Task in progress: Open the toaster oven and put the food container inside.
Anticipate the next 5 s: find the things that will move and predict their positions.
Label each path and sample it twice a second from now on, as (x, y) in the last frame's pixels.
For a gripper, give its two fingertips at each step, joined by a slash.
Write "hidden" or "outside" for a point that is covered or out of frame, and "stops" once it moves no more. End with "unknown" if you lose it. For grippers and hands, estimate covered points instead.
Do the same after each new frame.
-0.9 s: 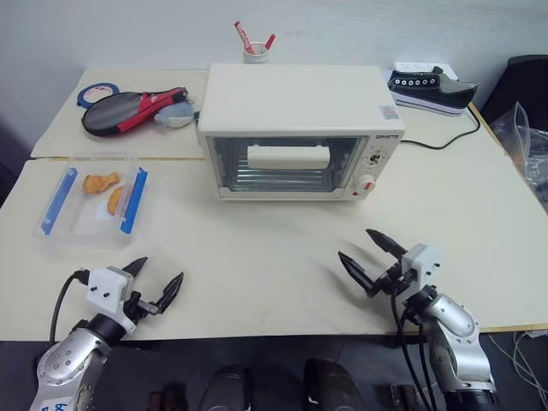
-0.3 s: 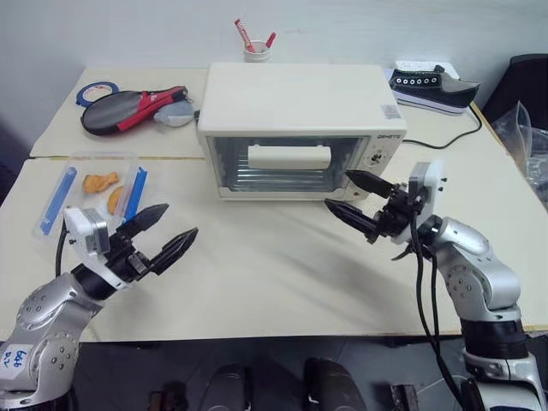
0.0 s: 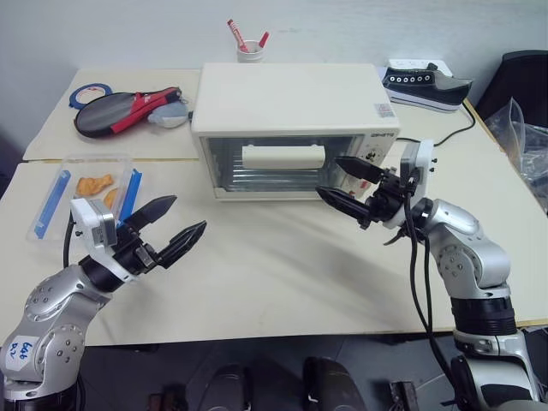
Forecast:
glass toaster oven door with white handle: (281, 165) (283, 175) (279, 204) (280, 220) (277, 233) stops
clear food container with blue clips: (86, 201) (86, 201) (85, 200) (89, 200) (87, 202) (87, 202) (88, 201) (89, 201) (88, 201) (87, 209) (140, 212)
fried chicken drumstick: (93, 184) (94, 183) hidden (98, 182) (94, 185) (94, 185) (95, 184) (95, 183) (94, 183) (125, 191) (173, 204)
golden fried chicken wing: (111, 202) (112, 201) hidden (115, 200) (110, 203) (110, 203) (111, 202) (112, 201) (111, 201) (116, 216) (154, 223)
left gripper: (176, 196)/(206, 221) (182, 197)/(208, 222) (191, 177)/(196, 182) (218, 200)/(221, 204) (203, 221)/(212, 227) (131, 234)/(158, 246) (116, 227)/(132, 243) (102, 220)/(107, 240) (87, 218)/(86, 234) (69, 226)/(70, 232) (106, 216)/(108, 222)
right gripper: (335, 159)/(315, 188) (325, 179)/(308, 214) (320, 221)/(305, 265) (355, 242)/(335, 283) (368, 244)/(348, 284) (332, 219)/(320, 264) (326, 224)/(316, 271) (319, 229)/(312, 278) (314, 233)/(308, 283) (316, 231)/(310, 282) (336, 234)/(325, 283)

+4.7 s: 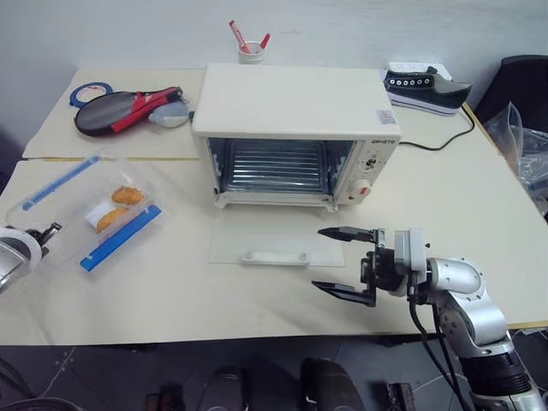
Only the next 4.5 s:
clear food container with blue clips: (88, 214) (175, 211) (262, 209) (284, 207) (284, 209) (285, 211) (282, 186) (279, 163) stops
fried chicken drumstick: (128, 196) (203, 209) (278, 223) (295, 222) (299, 221) (303, 221) (300, 194) (298, 169) stops
golden fried chicken wing: (111, 220) (182, 224) (252, 229) (269, 228) (271, 229) (273, 229) (272, 201) (272, 173) stops
left gripper: (59, 224)/(62, 229) (138, 211)/(139, 218) (217, 197)/(216, 207) (237, 211)/(236, 219) (235, 237)/(235, 243) (233, 263)/(234, 266) (252, 226)/(253, 230) (249, 194)/(252, 200) (198, 221)/(207, 239) (160, 248)/(172, 283)
right gripper: (318, 231)/(312, 282) (348, 236)/(335, 284) (379, 241)/(358, 286) (375, 251)/(355, 285) (355, 266)/(345, 285) (336, 281)/(335, 284) (323, 227)/(322, 230) (323, 194)/(322, 197) (359, 236)/(359, 240) (344, 254)/(344, 259)

